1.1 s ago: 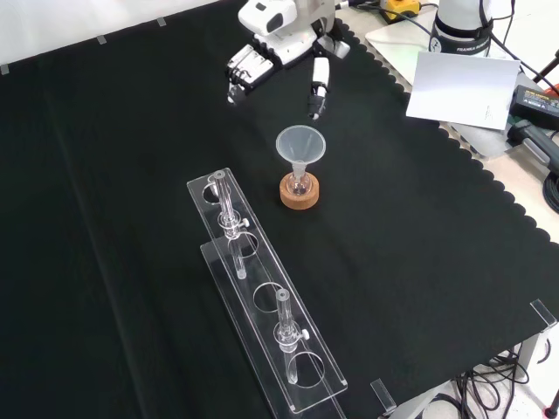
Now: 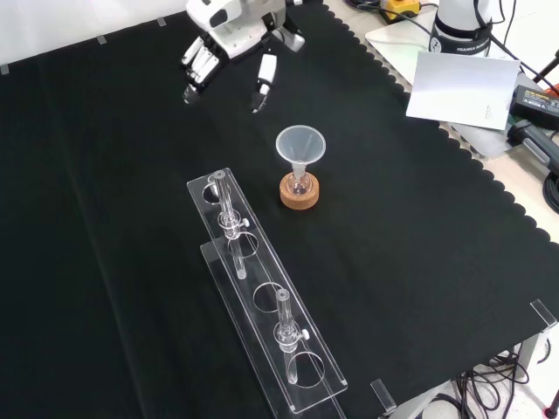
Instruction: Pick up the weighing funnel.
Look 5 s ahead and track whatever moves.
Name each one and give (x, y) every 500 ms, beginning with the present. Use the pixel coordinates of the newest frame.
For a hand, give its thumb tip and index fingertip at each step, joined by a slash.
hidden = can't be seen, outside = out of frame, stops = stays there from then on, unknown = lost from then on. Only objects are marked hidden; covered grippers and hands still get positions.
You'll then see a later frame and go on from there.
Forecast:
white five-fingered robot hand: (254, 111)/(187, 101) (244, 136)/(180, 131) (241, 158)/(180, 157) (247, 175)/(190, 177) (245, 183)/(194, 183) (243, 187)/(194, 186) (242, 190)/(197, 189) (241, 190)/(204, 190) stops

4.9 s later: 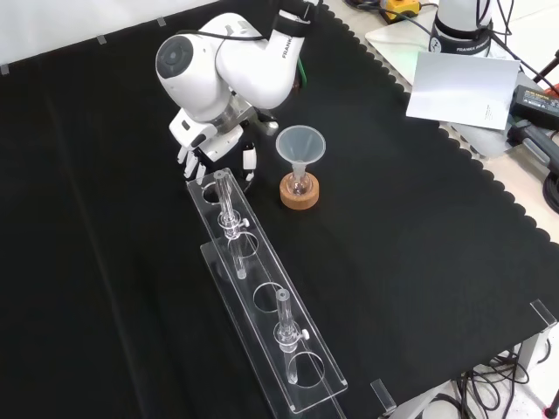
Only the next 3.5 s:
small glass weighing funnel with white powder: (222, 194) (224, 192) (224, 193) (223, 193) (223, 188) (216, 169) (210, 147) (206, 126)
white five-fingered robot hand: (239, 193)/(206, 192) (242, 193)/(210, 191) (240, 193)/(209, 191) (240, 193)/(208, 192) (240, 188)/(209, 186) (235, 169)/(200, 166) (229, 148)/(193, 144) (225, 128)/(189, 123)

